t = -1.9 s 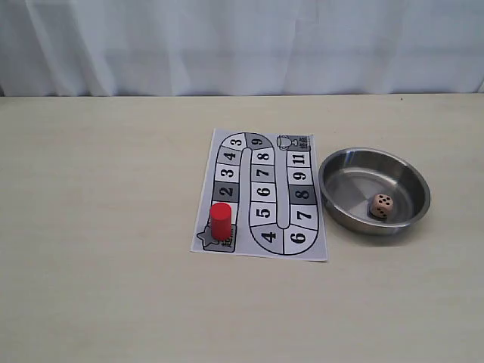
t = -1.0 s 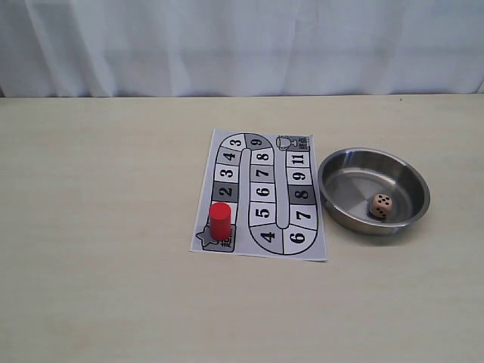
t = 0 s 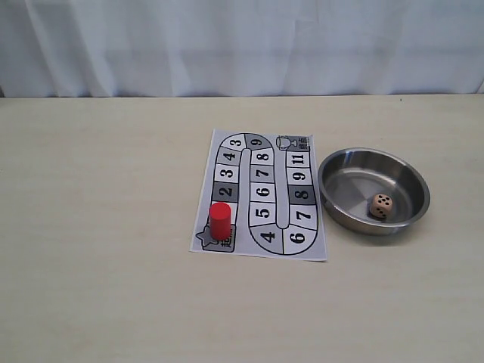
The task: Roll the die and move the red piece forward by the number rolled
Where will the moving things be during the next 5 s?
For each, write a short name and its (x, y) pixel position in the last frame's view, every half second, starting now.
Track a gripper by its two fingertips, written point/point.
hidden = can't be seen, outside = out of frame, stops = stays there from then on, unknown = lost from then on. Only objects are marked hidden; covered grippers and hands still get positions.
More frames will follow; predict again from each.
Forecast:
wooden die: (382, 206) (382, 206) (382, 206) (382, 206) (382, 206) (382, 206) (385, 207) (386, 207) (388, 208) (383, 208) (382, 166)
robot's right gripper: outside outside (456, 102)/outside (415, 151)/(452, 148) (377, 184)/(410, 177) (363, 192)/(396, 189) (363, 207)/(408, 207) (362, 202)/(406, 202) (361, 206)/(404, 207) (370, 205)/(394, 205) (366, 164)/(391, 165)

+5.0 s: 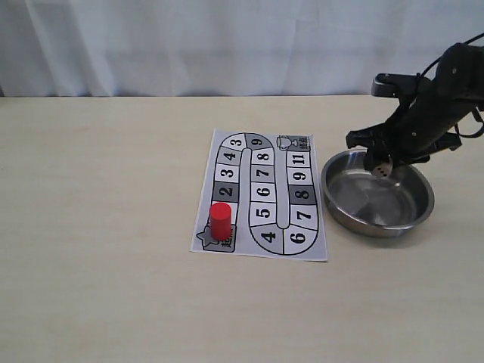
wooden die: (382, 166) (346, 157) (310, 147) (275, 137) (250, 136) stops
robot's right gripper: (366, 164)/(391, 165) (379, 118)/(403, 117) (364, 126)/(385, 126) (326, 121)/(366, 129) (361, 134)/(378, 136) (373, 113)/(375, 113) (277, 114)/(279, 114) (258, 136)/(260, 135) (256, 153)/(258, 153) stops

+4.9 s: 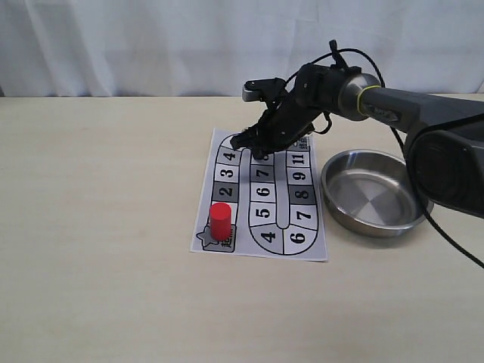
red cylindrical game piece: (220, 222) (220, 222) (220, 222) (220, 222) (220, 222) (220, 222) (220, 222) (221, 219) (223, 207) (225, 200) (223, 189)
robot's right gripper: (256, 154)/(258, 154) (258, 157)/(260, 157) (244, 169)/(247, 168) (240, 203)/(246, 199) (220, 213)/(254, 189) (201, 226)/(233, 201) (203, 226)/(230, 199) (209, 226)/(226, 209) (202, 190)/(221, 175) (213, 202)/(232, 190) (206, 168)/(226, 158)

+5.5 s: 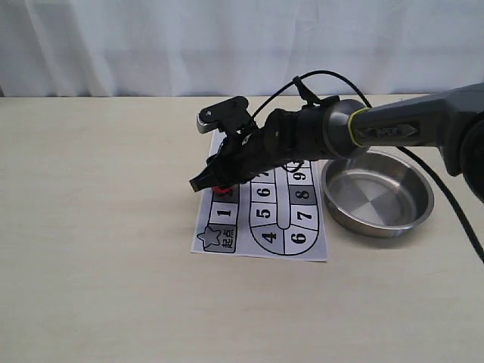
red cylindrical game piece: (222, 177) (227, 161) (223, 143) (227, 146) (222, 127) (229, 132) (244, 131) (259, 127) (273, 125) (269, 134) (256, 131)
robot's right gripper: (208, 176)/(227, 167) (218, 160)/(238, 154) (213, 149)/(232, 143) (216, 138)/(235, 132) (212, 124)/(231, 119) (219, 131)/(236, 124) (218, 133)/(236, 127) (231, 100)/(251, 95) (264, 122)/(283, 119) (260, 127)/(278, 125) (245, 126)/(263, 121)

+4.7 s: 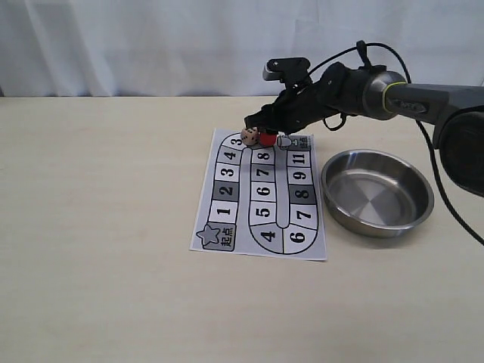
wooden die: (250, 136) (239, 134) stops
red cylindrical game piece: (268, 132) (254, 131) stops
robot's right gripper: (259, 126)/(277, 123) (244, 126)/(262, 121) (243, 130)/(266, 124) (238, 113)/(269, 107) (271, 111)/(274, 110) (398, 142)/(400, 142) (475, 100)/(479, 99) outside stops

